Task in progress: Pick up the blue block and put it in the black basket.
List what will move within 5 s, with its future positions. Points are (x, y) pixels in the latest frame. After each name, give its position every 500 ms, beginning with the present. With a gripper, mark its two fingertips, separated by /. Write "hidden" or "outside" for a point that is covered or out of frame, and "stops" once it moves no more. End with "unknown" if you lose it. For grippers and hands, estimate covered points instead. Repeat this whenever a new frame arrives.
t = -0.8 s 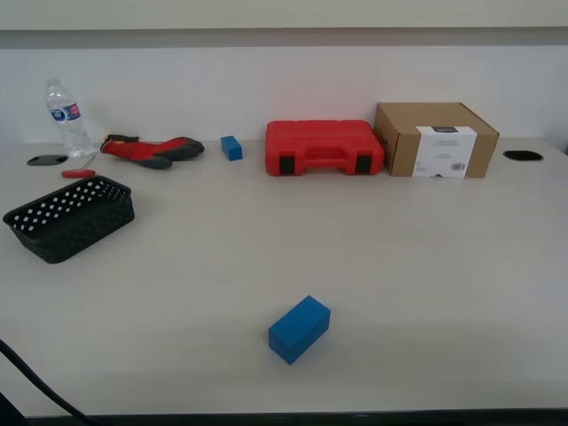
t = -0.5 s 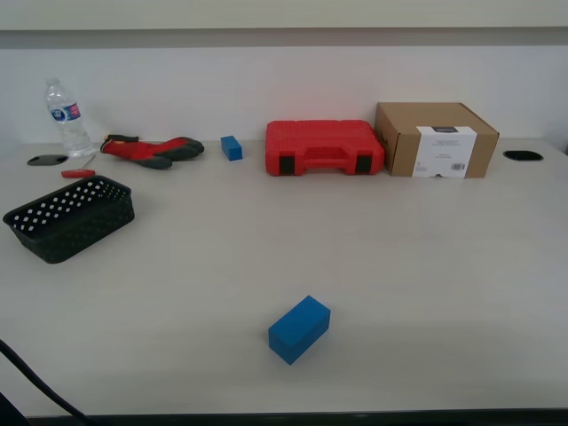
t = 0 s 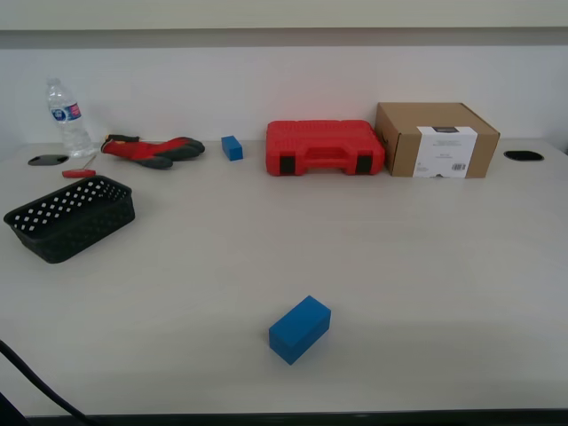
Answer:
blue block: (299, 329) (299, 329) (299, 329) (299, 329) (297, 329) (278, 298) (193, 147) (79, 171) (67, 198) (77, 220) (77, 220)
robot's left gripper: outside (314, 210)/(314, 210) (334, 275)/(334, 275) (310, 298)/(311, 298) (298, 285)/(330, 305) (280, 373)/(297, 386) (195, 163)/(209, 173) (49, 184)/(68, 186) (48, 184)/(77, 185) (62, 188)/(62, 188) (62, 187)/(62, 187)

